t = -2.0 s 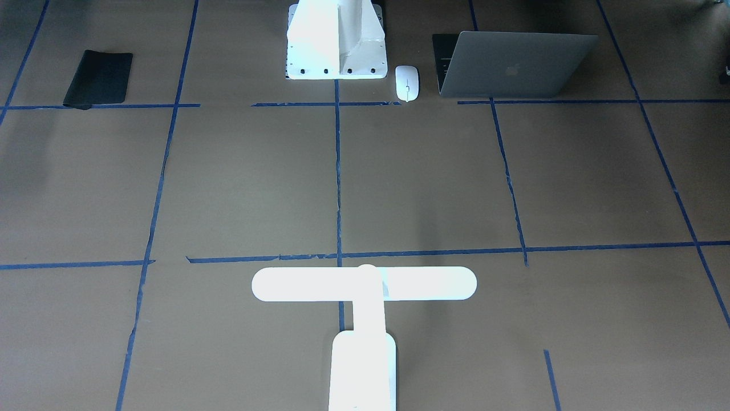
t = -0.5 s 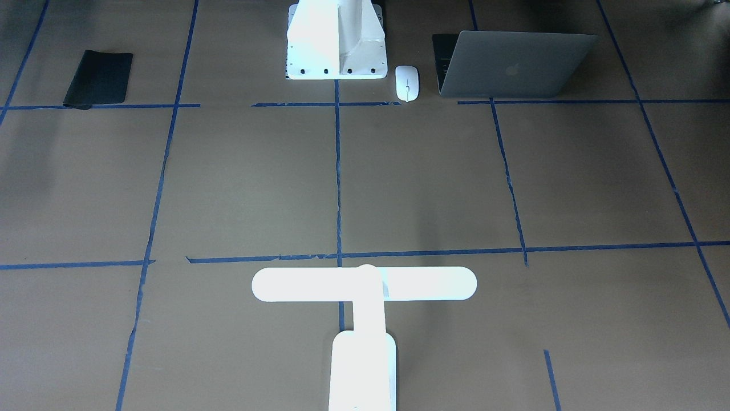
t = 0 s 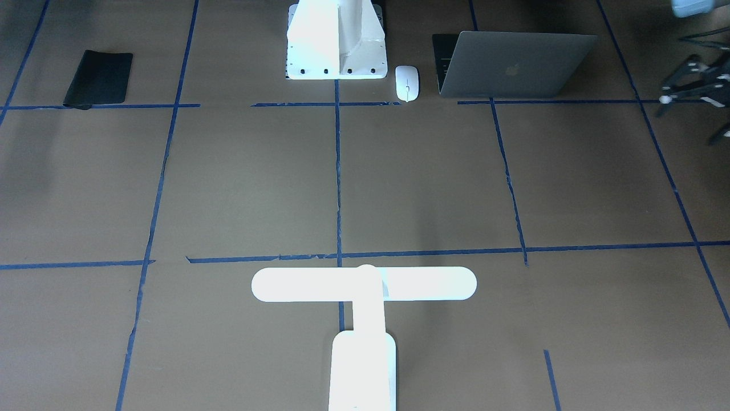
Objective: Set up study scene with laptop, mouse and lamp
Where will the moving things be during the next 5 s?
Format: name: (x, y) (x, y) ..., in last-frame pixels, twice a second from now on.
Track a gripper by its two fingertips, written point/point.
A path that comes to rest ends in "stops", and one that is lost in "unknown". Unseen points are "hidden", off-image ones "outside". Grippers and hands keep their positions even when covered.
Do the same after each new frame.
grey laptop: (510, 65) (510, 65) (510, 65) (510, 65) (510, 65) (510, 65) (503, 55) (503, 74) (502, 93) (485, 132) (459, 180)
robot's left gripper: (714, 140)/(664, 115) (584, 115)/(551, 82) (550, 70)/(532, 34) (537, 58)/(530, 22) (528, 55)/(524, 20) (523, 57)/(520, 29) (518, 48)/(518, 45) (518, 54)/(518, 52) (514, 73)/(514, 71) (504, 112)/(504, 110) (472, 176)/(472, 174)

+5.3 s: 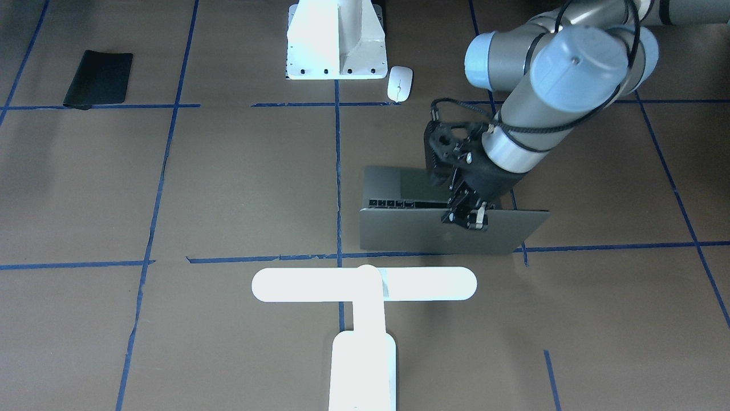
grey laptop: (443, 212) (434, 223) (425, 233) stops
robot's left gripper: (448, 218)/(448, 215) (432, 255)/(431, 253) (434, 266)/(432, 257) (471, 278)/(460, 240) (583, 270)/(556, 220) (655, 246)/(618, 208) (709, 204)/(663, 187) (707, 184)/(661, 171) (704, 178)/(658, 164) (698, 175)/(653, 161) (697, 174)/(653, 160)
robot's right gripper: outside outside outside outside outside outside outside outside (16, 96)/outside (45, 91)/(11, 95) (68, 98)/(36, 100)

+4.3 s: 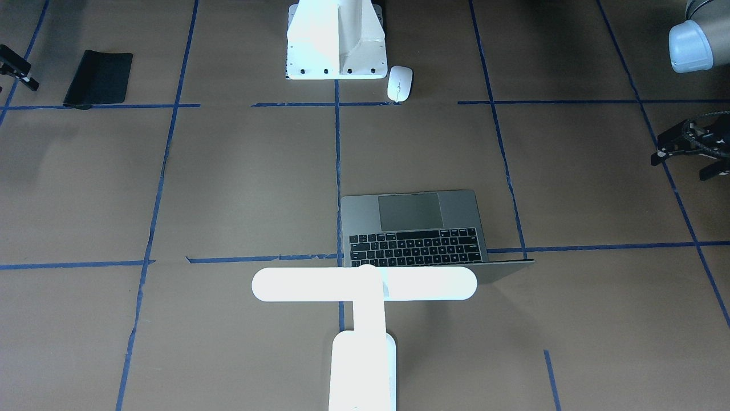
black mouse pad: (99, 79) (99, 79) (99, 79) (102, 78) (110, 77) (124, 80) (151, 111) (195, 153) (247, 202) (299, 250) (298, 253)
robot's right gripper: (38, 92)/(4, 96) (59, 96)/(26, 99) (83, 97)/(53, 100) (89, 95)/(63, 98) (83, 96)/(83, 96) (101, 94)/(101, 95) (124, 119)/(123, 119) (185, 160)/(184, 160) (263, 219)/(262, 219) (285, 262)/(285, 261) (287, 271)/(275, 269)

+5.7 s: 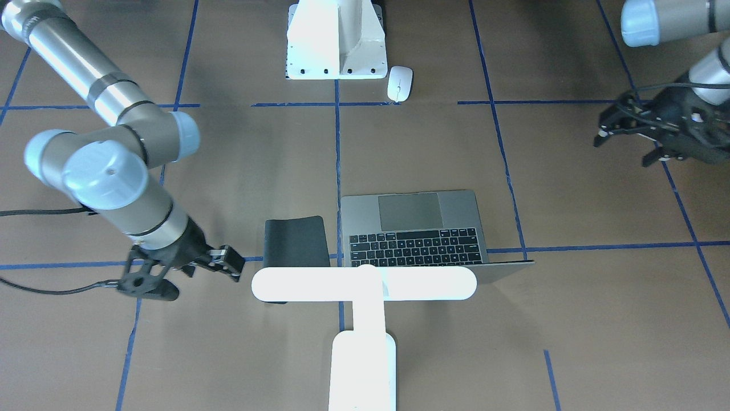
robot's left gripper: (640, 161)/(596, 143) (554, 136)/(512, 121) (492, 104)/(452, 92) (456, 81)/(420, 72) (433, 65)/(401, 55) (418, 67)/(387, 57) (419, 74)/(387, 65) (421, 79)/(389, 71) (420, 82)/(388, 73) (417, 82)/(386, 75) (412, 84)/(390, 78)
robot's right gripper: (240, 277)/(198, 274) (139, 262)/(89, 265) (3, 191)/outside outside outside stops

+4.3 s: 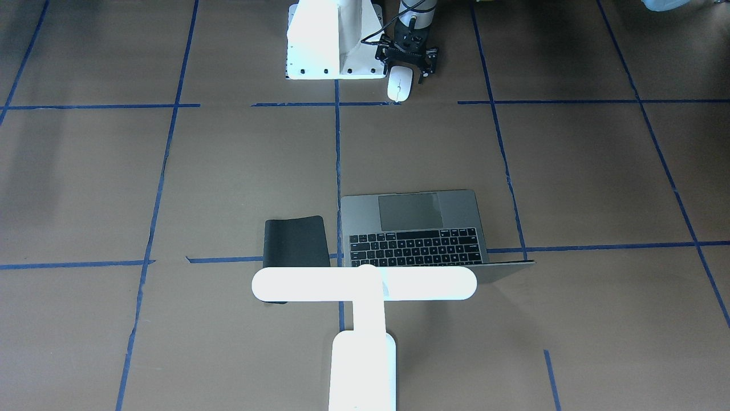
white computer mouse: (399, 83) (399, 86) (398, 88) (394, 98) (380, 122) (355, 156) (324, 195) (293, 234) (283, 247) stops
robot's left gripper: (418, 82)/(386, 74) (415, 83)/(388, 77) (411, 84)/(390, 79) (409, 97)/(386, 92) (397, 117)/(373, 113) (365, 146)/(339, 143) (321, 185)/(293, 186) (299, 225)/(271, 229) (298, 237)/(269, 240) (304, 237)/(265, 240) (302, 231)/(258, 232)

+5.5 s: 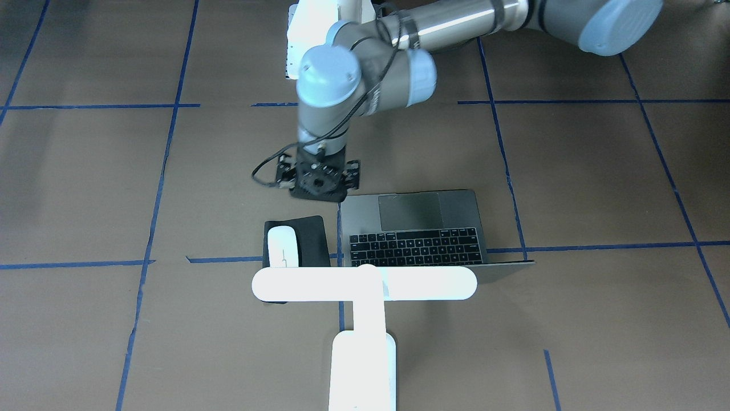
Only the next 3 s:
robot's left gripper: (338, 196)/(294, 192) (440, 169)/(397, 158) (577, 172)/(531, 157) (717, 152)/(668, 139) outside/(714, 114) outside/(726, 100) outside/(728, 98)

